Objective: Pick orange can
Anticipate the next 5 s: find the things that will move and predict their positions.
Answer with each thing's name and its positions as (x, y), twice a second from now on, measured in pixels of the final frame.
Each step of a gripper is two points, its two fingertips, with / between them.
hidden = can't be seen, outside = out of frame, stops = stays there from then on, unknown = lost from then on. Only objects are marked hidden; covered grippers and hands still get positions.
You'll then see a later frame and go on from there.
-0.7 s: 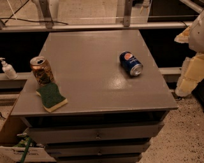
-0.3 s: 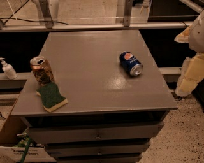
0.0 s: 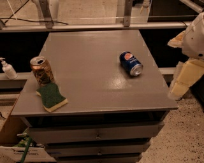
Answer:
orange can: (42, 72) (42, 72) (42, 72) (42, 72) (42, 72) (42, 72) (42, 72) (42, 72) (42, 72) (39, 73) (37, 72)
robot gripper: (172, 97)/(168, 44) (143, 95)/(144, 47) (116, 91)/(121, 49) (99, 87)/(106, 49) (89, 86)/(99, 48) (72, 84)/(86, 46) (54, 85)/(70, 49) (39, 86)/(56, 53) (25, 86)/(45, 54) (22, 83)/(38, 59) (22, 78)/(36, 60)

